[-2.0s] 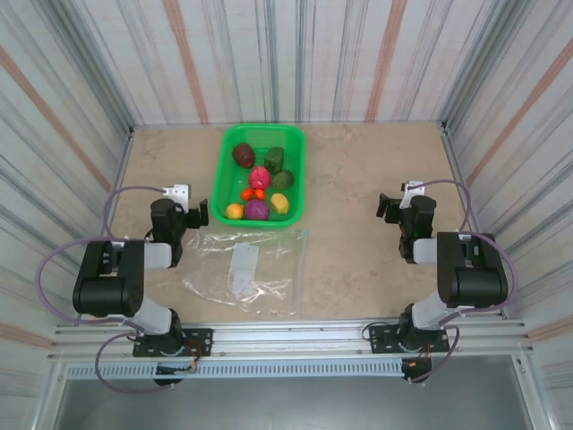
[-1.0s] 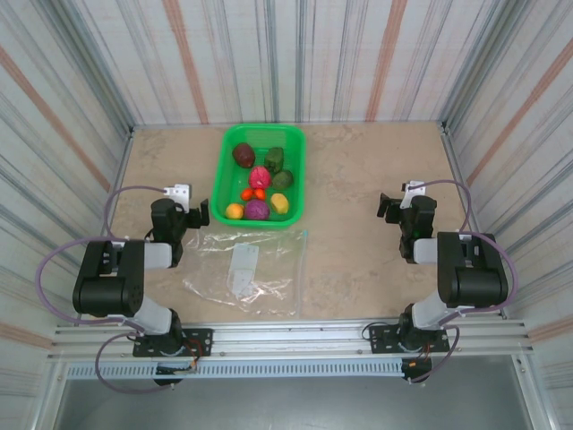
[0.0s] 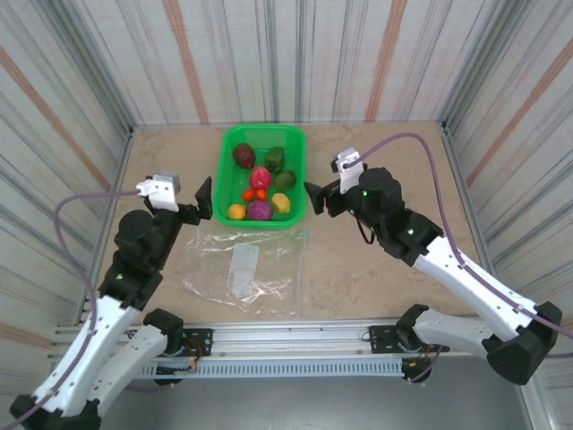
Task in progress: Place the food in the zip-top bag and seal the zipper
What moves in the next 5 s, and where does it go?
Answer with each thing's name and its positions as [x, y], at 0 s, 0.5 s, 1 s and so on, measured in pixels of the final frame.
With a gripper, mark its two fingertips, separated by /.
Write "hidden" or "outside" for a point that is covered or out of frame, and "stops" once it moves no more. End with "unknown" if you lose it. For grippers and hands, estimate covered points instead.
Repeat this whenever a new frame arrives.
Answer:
green plastic basket: [261, 176] [261, 176] [261, 176] [261, 176] [261, 176] [261, 176] [261, 176] [269, 179] [310, 196] [343, 211] [343, 211]
clear zip-top bag: [247, 271] [247, 271] [247, 271] [246, 270] [245, 270] [233, 268] [213, 263] [197, 257] [201, 245] [225, 234] [228, 233]
pink-red round fruit: [261, 178] [261, 178] [261, 178] [261, 178] [261, 178] [261, 178] [261, 178] [267, 182] [300, 199] [338, 215] [334, 215]
dark red apple: [244, 155] [244, 155] [244, 155] [244, 155] [244, 155] [244, 155] [244, 155] [249, 160] [277, 182] [308, 204] [308, 204]
green bell pepper: [274, 159] [274, 159] [274, 159] [274, 159] [274, 159] [274, 159] [274, 159] [280, 162] [308, 175] [336, 189] [336, 189]
purple cabbage: [260, 211] [260, 211] [260, 211] [260, 211] [260, 211] [260, 211] [260, 211] [271, 214] [321, 231] [360, 248] [360, 248]
dark green avocado: [285, 180] [285, 180] [285, 180] [285, 180] [285, 180] [285, 180] [285, 180] [292, 182] [327, 191] [361, 207] [361, 208]
yellow lemon: [281, 203] [281, 203] [281, 203] [281, 203] [281, 203] [281, 203] [281, 203] [291, 205] [336, 216] [376, 232] [376, 232]
small orange fruit: [236, 211] [236, 211] [236, 211] [236, 211] [236, 211] [236, 211] [236, 211] [248, 217] [300, 240] [343, 259] [343, 259]
pair of cherry tomatoes: [255, 194] [255, 194] [255, 194] [255, 194] [255, 194] [255, 194] [255, 194] [264, 199] [305, 217] [342, 234] [341, 235]
robot's left gripper: [172, 174]/[210, 179] [197, 230]/[233, 230] [278, 273]/[305, 282] [292, 278]/[308, 282] [285, 275]/[295, 277] [277, 278]/[277, 278] [242, 269]/[242, 269] [215, 258]/[215, 258] [220, 243]/[220, 243] [255, 228]/[255, 228] [250, 230]/[251, 230]
robot's right gripper: [308, 183]/[340, 167] [336, 203]/[365, 203] [351, 235]/[371, 242] [364, 238]/[382, 246] [363, 239]/[377, 244] [351, 235]/[368, 240] [301, 201]/[325, 207] [305, 202]/[327, 205] [368, 225]/[391, 234] [346, 202]/[375, 207] [323, 211]/[349, 212]

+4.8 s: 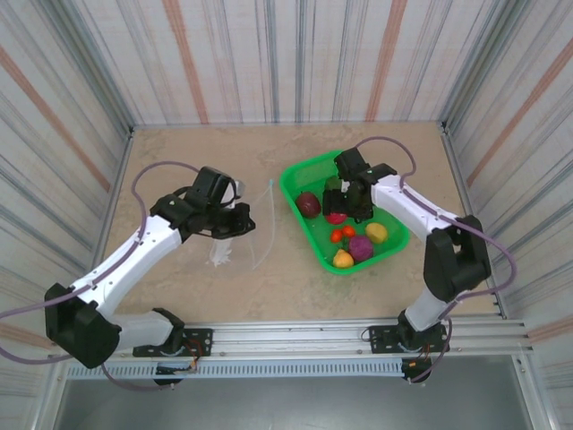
clear zip-top bag: [227, 233] [228, 233] [230, 231] [239, 224] [255, 216] [261, 211] [268, 209] [245, 213] [234, 217] [231, 219] [229, 221]
pink-red round fruit: [336, 213] [331, 218] [331, 222] [332, 214] [299, 194] [299, 197] [286, 213] [239, 217] [218, 219] [215, 221] [213, 222]
dark red apple: [308, 204] [308, 203] [308, 202] [308, 202] [308, 202] [308, 202] [308, 202] [308, 202] [309, 198] [311, 191] [313, 186]
robot's left gripper: [254, 226]/[254, 226] [251, 231]/[251, 231] [259, 224]/[259, 224] [266, 217]/[266, 217] [280, 206]/[280, 206] [280, 198]/[280, 198] [282, 192]/[282, 192] [260, 198]/[260, 198] [248, 212]/[249, 212] [243, 218]/[243, 217] [243, 217]/[243, 217]
robot's right gripper: [325, 211]/[354, 213] [323, 206]/[345, 207] [320, 214]/[338, 215] [335, 193]/[353, 198] [289, 179]/[303, 183] [290, 182]/[305, 188] [284, 191]/[308, 196] [312, 180]/[334, 188] [311, 203]/[335, 213] [295, 196]/[320, 206] [301, 193]/[318, 200]

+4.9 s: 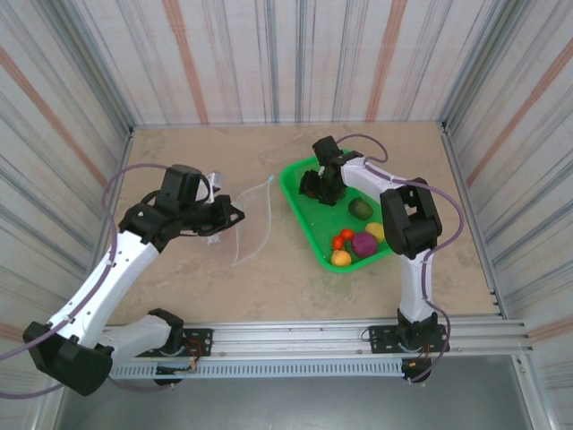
clear zip-top bag: [228, 221] [230, 219] [231, 218] [229, 219] [230, 218] [235, 214] [240, 210] [253, 206] [260, 210] [264, 215] [257, 214]
pink-red round fruit: [213, 222] [215, 221] [215, 220] [213, 221] [215, 222] [221, 222] [227, 223] [242, 227] [245, 233] [248, 235] [244, 230]
dark red apple: [312, 186] [314, 185] [316, 184] [316, 185] [313, 185] [306, 183] [299, 182] [277, 185] [283, 195] [254, 235] [235, 256]
robot's left gripper: [243, 216]/[243, 216] [244, 215]/[244, 215] [248, 211]/[249, 210] [241, 213]/[241, 213] [241, 213]/[241, 213] [242, 213]/[242, 213] [254, 197]/[254, 197] [262, 191]/[263, 191] [261, 190]/[261, 190] [266, 191]/[266, 191] [250, 197]/[251, 197]
robot's right gripper: [300, 193]/[319, 201] [306, 197]/[325, 201] [309, 194]/[333, 197] [301, 179]/[327, 182] [305, 182]/[325, 184] [309, 173]/[329, 176] [293, 183]/[310, 184] [271, 185]/[285, 184] [275, 196]/[294, 193] [270, 209]/[294, 203] [281, 188]/[304, 186]

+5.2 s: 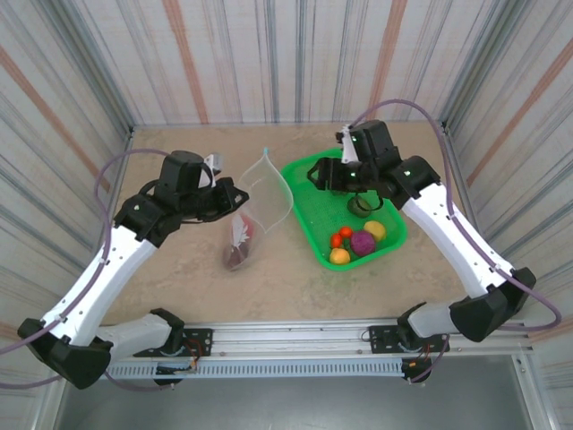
clear zip-top bag: [252, 212] [249, 212] [246, 212] [246, 212] [246, 212] [251, 211] [255, 211] [260, 214] [264, 216] [265, 218] [260, 219]
green bell pepper: [338, 185] [338, 185] [338, 184] [338, 183] [338, 183] [323, 157] [288, 180] [280, 197] [262, 236] [257, 242] [253, 243]
robot's left gripper: [247, 197]/[247, 197] [244, 200]/[244, 200] [235, 205]/[235, 205] [235, 206]/[235, 205] [235, 206]/[235, 206] [245, 199]/[245, 199] [264, 195]/[265, 195] [264, 190]/[264, 190] [264, 188]/[264, 188] [263, 198]/[264, 197] [255, 201]/[255, 201]
robot's right gripper: [309, 176]/[333, 178] [332, 180]/[356, 183] [327, 176]/[350, 176] [327, 178]/[347, 178] [331, 180]/[345, 180] [319, 150]/[334, 152] [283, 175]/[294, 174] [273, 194]/[287, 193] [270, 202]/[291, 198] [285, 175]/[306, 175] [342, 214]/[366, 218]

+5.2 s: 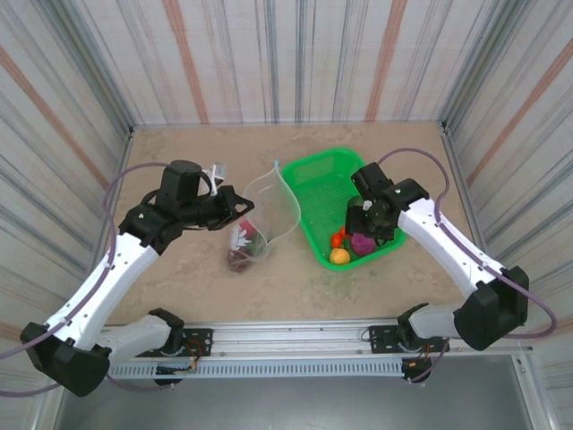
clear zip-top bag: [259, 219] [256, 219] [256, 218] [255, 217] [256, 217] [259, 219] [261, 221] [248, 220] [231, 219] [217, 219] [221, 226]
pink-red round fruit: [244, 229] [243, 229] [243, 229] [243, 228] [243, 228] [243, 228] [243, 228] [231, 225] [215, 223] [200, 222] [190, 229]
dark red apple: [239, 259] [238, 259] [238, 259] [238, 258] [238, 258] [239, 259] [239, 259] [229, 259] [216, 260] [205, 261] [199, 263]
green bell pepper: [252, 244] [250, 244] [250, 243] [250, 242] [251, 241] [254, 241] [255, 241] [242, 241] [225, 240] [211, 240] hidden
purple cabbage: [363, 243] [362, 243] [344, 220] [327, 197] [309, 188] [292, 200] [277, 212] [261, 223] [240, 236] [223, 248] [224, 254]
robot's left gripper: [252, 206]/[252, 206] [248, 206]/[248, 206] [248, 203]/[248, 202] [248, 202]/[248, 202] [252, 199]/[252, 199] [254, 199]/[254, 199] [253, 197]/[253, 197] [253, 197]/[253, 197] [217, 196]/[218, 196] [205, 194]/[205, 194] [232, 200]/[232, 200]
robot's right gripper: [349, 230]/[374, 233] [349, 240]/[374, 241] [348, 241]/[369, 241] [345, 209]/[366, 213] [283, 182]/[299, 181] [270, 196]/[289, 194] [269, 211]/[291, 207] [270, 207]/[295, 202] [302, 174]/[332, 172] [331, 206]/[363, 205] [344, 208]/[371, 201]

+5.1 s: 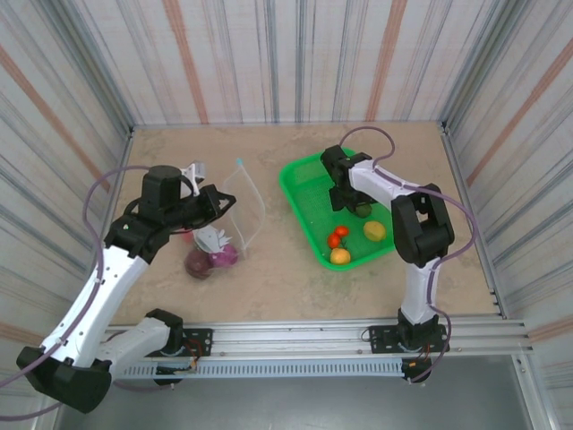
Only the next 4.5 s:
clear zip-top bag: [222, 227] [239, 222] [244, 221] [244, 221] [243, 221] [246, 221] [250, 220] [253, 219] [267, 217] [269, 216]
pink-red round fruit: [189, 230] [216, 227] [225, 226] [225, 226] [225, 226] [226, 226] [229, 225] [232, 225] [246, 221] [247, 222]
dark red apple: [199, 263] [221, 261] [228, 261] [228, 261] [228, 261] [229, 260] [233, 259] [239, 259] [252, 258] [253, 259]
purple cabbage: [224, 255] [244, 252] [250, 252] [251, 253] [251, 253] [252, 252] [256, 251] [261, 249] [272, 245] [273, 247]
dark green avocado: [361, 208] [354, 212] [351, 212] [350, 210] [346, 208] [342, 187] [316, 188] [282, 196] [287, 211] [262, 217]
robot's left gripper: [234, 200]/[234, 200] [246, 196]/[246, 196] [247, 200]/[247, 199] [246, 201]/[247, 201] [246, 201]/[247, 201] [251, 201]/[251, 201] [261, 198]/[261, 198] [264, 194]/[264, 194] stops
robot's right gripper: [344, 205]/[370, 199] [336, 207]/[357, 203] [339, 220]/[363, 216] [337, 212]/[361, 209] [337, 207]/[354, 205] [335, 189]/[351, 189] [314, 172]/[329, 172] [270, 194]/[282, 193] [275, 206]/[294, 206] [279, 203]/[303, 202]

